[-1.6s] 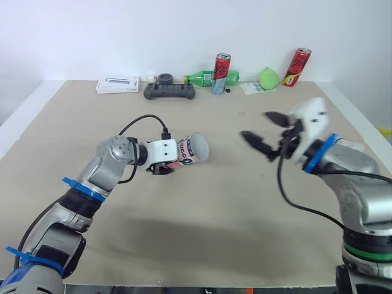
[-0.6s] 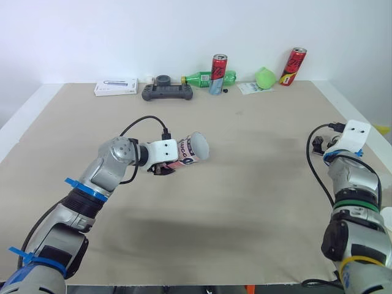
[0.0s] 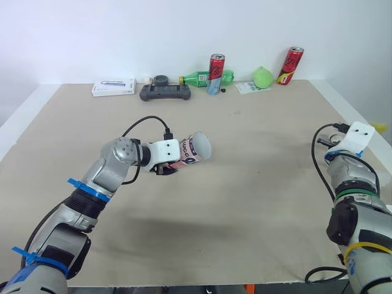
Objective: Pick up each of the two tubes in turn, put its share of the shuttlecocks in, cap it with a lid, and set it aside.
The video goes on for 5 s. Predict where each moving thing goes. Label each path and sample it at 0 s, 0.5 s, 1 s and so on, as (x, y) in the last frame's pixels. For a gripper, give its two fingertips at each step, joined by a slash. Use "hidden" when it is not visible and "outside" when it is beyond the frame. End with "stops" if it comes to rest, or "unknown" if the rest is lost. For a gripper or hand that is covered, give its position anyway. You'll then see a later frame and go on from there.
pink printed tube: (186, 153) (186, 153) (186, 152) (187, 152) (188, 152) (190, 153) (191, 155) stops
white shuttlecock: (341, 145) (288, 124) (235, 125) (200, 144) (200, 146) (201, 148) (202, 150) (202, 150) (204, 150) hidden hidden
white shuttlecock: (375, 178) (372, 179) (372, 180) (377, 181) hidden (375, 180) (374, 180) (364, 175) (262, 149) (216, 147) (204, 149)
left gripper: (178, 170)/(174, 151) (179, 170)/(174, 151) (179, 170)/(175, 150) (181, 170)/(177, 150) (182, 171)/(178, 151) (184, 172)/(180, 152) stops
right gripper: (337, 144)/(342, 143) (294, 131)/(298, 129) (244, 136)/(248, 133) (206, 153)/(210, 148) (282, 150)/(309, 140) (345, 176)/(376, 168) (356, 177)/(381, 174) (360, 177)/(369, 175) (257, 159)/(261, 156) (221, 161)/(224, 141) (211, 154)/(212, 141)

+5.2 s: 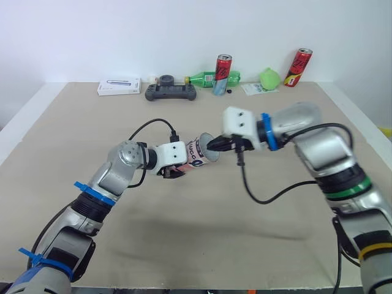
pink printed tube: (193, 154) (192, 154) (191, 153) (206, 142) (206, 154) (208, 160) (210, 164) (210, 164) (211, 164) (212, 164) (214, 166)
white shuttlecock: (204, 149) (203, 148) (202, 146) (212, 128) (206, 138) (209, 146) (211, 152) (212, 152) (212, 152) stops
white round lid: hidden hidden hidden (391, 222) (388, 214) (387, 213) (385, 212) (377, 214) (369, 217) (348, 209) (281, 159)
left gripper: (186, 173)/(181, 154) (185, 173)/(181, 153) (184, 173)/(180, 153) (212, 166)/(199, 150) (224, 174)/(206, 159) (223, 179)/(207, 164) (223, 183)/(208, 168) (223, 183)/(208, 168) (223, 183)/(209, 167) (224, 183)/(209, 168) (227, 185)/(211, 170)
right gripper: (206, 148)/(208, 145) (209, 143)/(210, 140) (211, 139)/(212, 135) (296, 175)/(296, 165) outside outside (379, 213)/(380, 209) (373, 213)/(374, 209) (367, 212)/(368, 209) (348, 201)/(350, 198) (279, 148)/(281, 143)

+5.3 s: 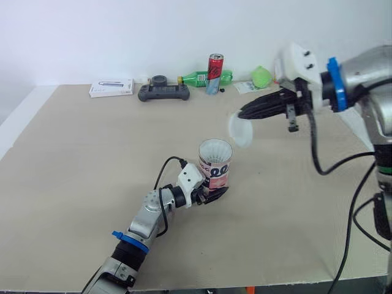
white round lid: (241, 129) (229, 140) (225, 147) (223, 150) (223, 153) (222, 153) (222, 155) (221, 156) (220, 157) (216, 155) (212, 153)
left gripper: (229, 187)/(213, 171) (229, 187)/(214, 171) (229, 188)/(214, 172) (230, 189)/(214, 172) (230, 189)/(215, 173) (230, 189)/(215, 173) (229, 191)/(214, 174) (228, 192)/(214, 175) (221, 193)/(206, 175) (203, 194)/(190, 174) (185, 195)/(173, 173)
right gripper: (238, 116)/(240, 110) (225, 127)/(227, 121) (220, 134)/(222, 128) (219, 139)/(220, 133) (220, 145)/(219, 135) (221, 153)/(214, 128) (219, 155)/(214, 138) (216, 157)/(214, 148) (213, 163)/(216, 157) (210, 176)/(220, 166) (206, 190)/(224, 174)

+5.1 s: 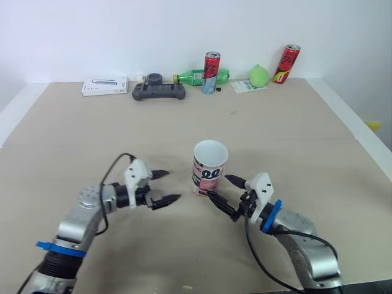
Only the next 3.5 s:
pink printed tube: (209, 168) (196, 161) (188, 156) (258, 154) (347, 153) (389, 163) (386, 166) (379, 162)
white round lid: (211, 153) (197, 144) (189, 140) hidden hidden hidden hidden hidden
left gripper: (181, 195)/(170, 173) (172, 186)/(158, 165) (170, 182)/(155, 162) (202, 177)/(190, 153) (243, 170)/(234, 142) (257, 171)/(249, 141) (241, 169)/(231, 142) (200, 162)/(184, 143)
right gripper: (206, 192)/(225, 176) (187, 184)/(205, 167) (181, 178)/(196, 164) (245, 173)/(262, 164) (326, 169)/(346, 164) (367, 172)/(386, 170) (349, 175)/(370, 173) (274, 178)/(302, 174)

